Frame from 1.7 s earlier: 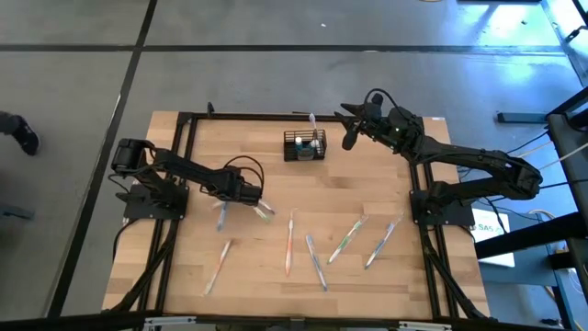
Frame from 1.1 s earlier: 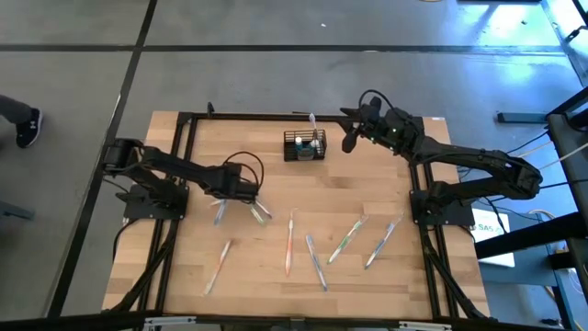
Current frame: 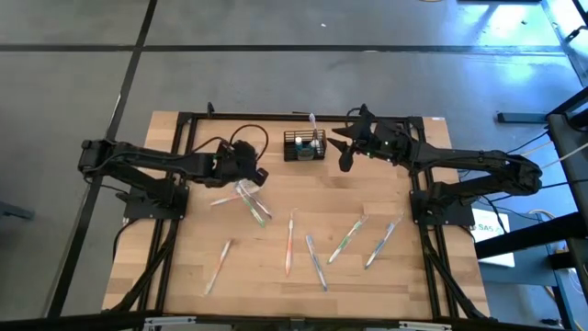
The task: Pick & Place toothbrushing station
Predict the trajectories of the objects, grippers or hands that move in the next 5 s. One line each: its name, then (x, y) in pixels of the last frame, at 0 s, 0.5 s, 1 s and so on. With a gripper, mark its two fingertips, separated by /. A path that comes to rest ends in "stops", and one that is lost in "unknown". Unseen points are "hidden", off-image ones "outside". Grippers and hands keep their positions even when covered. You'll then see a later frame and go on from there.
light blue wrapped toothbrush: (247, 170) (261, 158) (270, 149) (275, 143) (284, 136) (286, 131) (292, 132) (293, 135) stops
robot's left gripper: (256, 153)/(257, 154) (272, 143)/(273, 144) (276, 137)/(277, 138) (282, 134)/(283, 135) (287, 126)/(288, 127) (288, 118)/(289, 119) (295, 124)/(296, 125) (297, 127)/(297, 128) (296, 130)/(296, 131) stops

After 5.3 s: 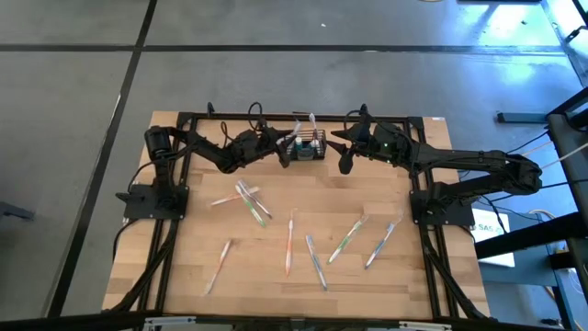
robot's left gripper: (294, 131)/(297, 136) (293, 125)/(297, 132) (286, 121)/(291, 129) (281, 138)/(285, 147) (280, 154)/(283, 164) stops
robot's right gripper: (327, 142)/(331, 133) (327, 142)/(331, 134) (328, 146)/(332, 137) (330, 166)/(333, 158) (340, 193)/(343, 186) (351, 216)/(355, 211) (363, 230)/(370, 226) (376, 231)/(385, 229) (383, 236)/(392, 235) (386, 237)/(396, 238) (383, 232)/(393, 233)

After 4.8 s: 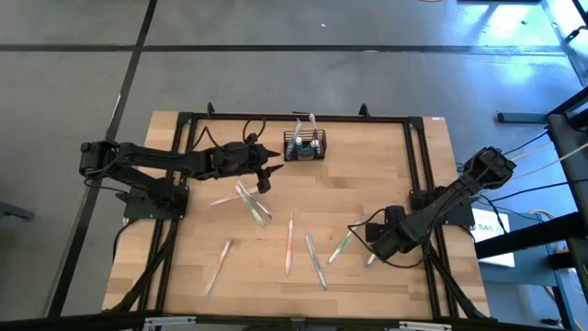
blue and white wrapped toothbrush: (383, 241) (382, 239) hidden (386, 236) (385, 234) hidden hidden (370, 205) (364, 184) (349, 164) (344, 149)
robot's right gripper: (385, 235)/(395, 236) (382, 230)/(392, 231) (385, 231)/(389, 231) (387, 227)/(388, 227) (384, 224)/(384, 224) (382, 221)/(382, 221) (377, 214)/(377, 214) (371, 199)/(371, 199) (366, 180)/(366, 180) (351, 159)/(351, 159) (345, 141)/(345, 141)

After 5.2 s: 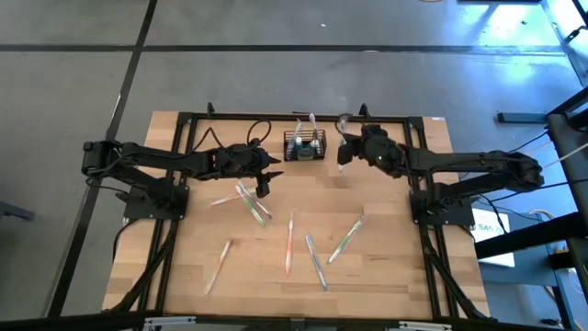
blue and white wrapped toothbrush: (342, 143) (339, 127) (330, 116) (323, 119) (319, 125) (316, 128) (316, 131) (317, 133) stops
robot's right gripper: (344, 134)/(344, 134) (343, 116)/(343, 116) (332, 108)/(332, 108) (327, 111)/(327, 111) (320, 121)/(320, 121) (317, 127)/(317, 127) (318, 130)/(318, 130) (319, 133)/(319, 133) (320, 136)/(320, 136) (319, 139)/(322, 138) (317, 140)/(323, 134)

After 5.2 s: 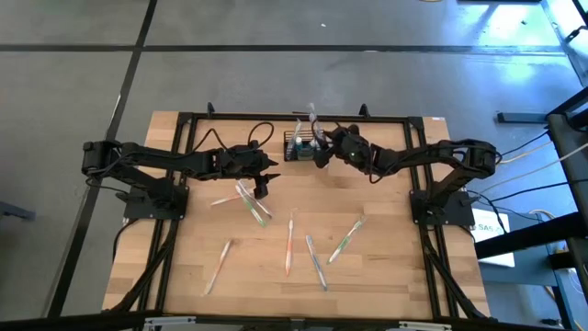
robot's right gripper: (317, 138)/(324, 132) (309, 138)/(318, 131) (310, 136)/(322, 127) (312, 135)/(323, 128) (315, 133)/(320, 130) (316, 132)/(319, 131) (316, 127)/(318, 125) (316, 121)/(318, 120) (317, 117)/(319, 116) (318, 112)/(320, 111) (321, 116)/(324, 115)

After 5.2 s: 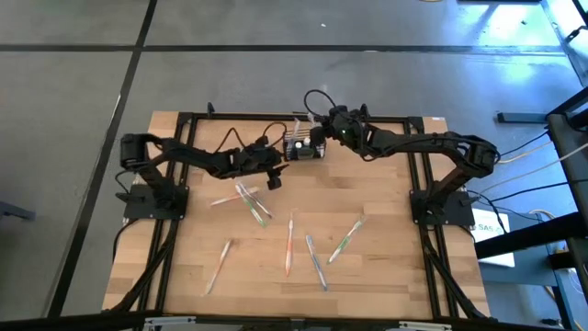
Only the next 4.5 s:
robot's left gripper: (286, 156)/(289, 165) (285, 152)/(288, 160) (283, 148)/(287, 156) (284, 149)/(287, 157) (287, 153)/(289, 161) (289, 155)/(291, 163) (289, 150)/(292, 159) (291, 150)/(293, 159) (303, 148)/(305, 157) (317, 147)/(318, 156)

